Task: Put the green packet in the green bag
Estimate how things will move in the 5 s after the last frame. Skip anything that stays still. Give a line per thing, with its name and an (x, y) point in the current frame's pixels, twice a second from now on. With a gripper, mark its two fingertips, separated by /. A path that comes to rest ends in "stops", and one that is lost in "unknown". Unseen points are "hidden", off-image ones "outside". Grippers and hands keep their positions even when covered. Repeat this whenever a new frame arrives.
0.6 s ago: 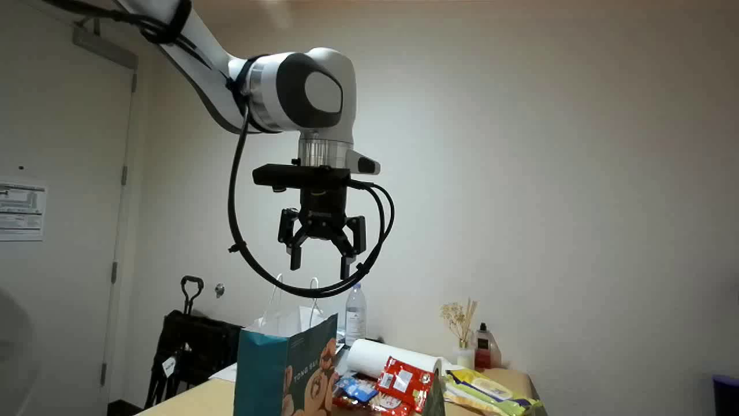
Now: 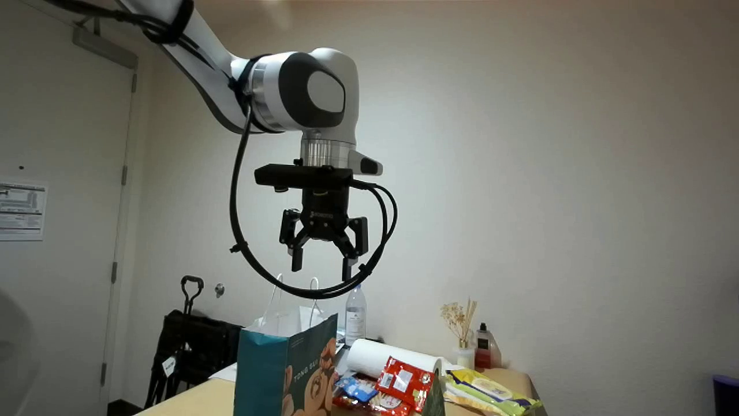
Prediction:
green packet: (433, 407) (433, 407) (433, 407) (433, 407) (433, 407) (433, 407) (433, 407) (424, 410) (419, 407) (418, 401) (389, 359)
gripper: (344, 280)/(299, 272) (380, 306)/(331, 296) (402, 312)/(353, 300) (418, 324)/(371, 314) (450, 385)/(398, 373) (451, 385)/(399, 374) (439, 407)/(392, 398) outside outside (422, 398)/(421, 398) (387, 320)/(386, 320)

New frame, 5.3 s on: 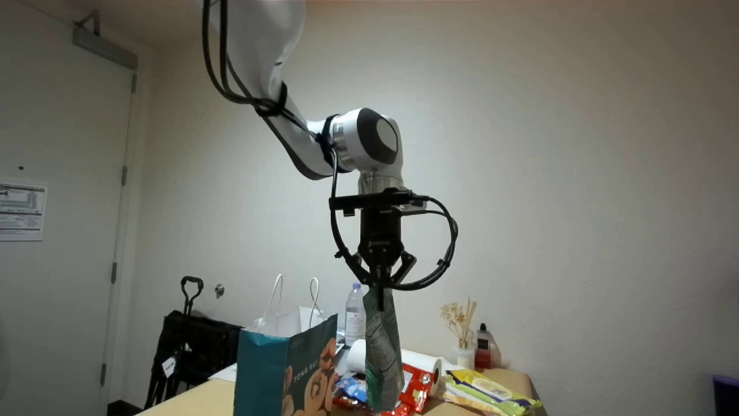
green packet: (383, 350) (377, 350) (339, 311) (341, 285) (340, 263) (326, 258) (312, 253) (301, 254) (298, 281) (290, 304) (284, 327)
gripper: (382, 311)/(381, 311) (379, 312)/(378, 312) (341, 279)/(341, 279) (328, 245)/(328, 245) (341, 227)/(340, 227) (330, 197)/(330, 198) (302, 190)/(301, 190) (302, 223)/(301, 223) (299, 250)/(298, 250) (286, 263)/(285, 263) (293, 257)/(278, 264)

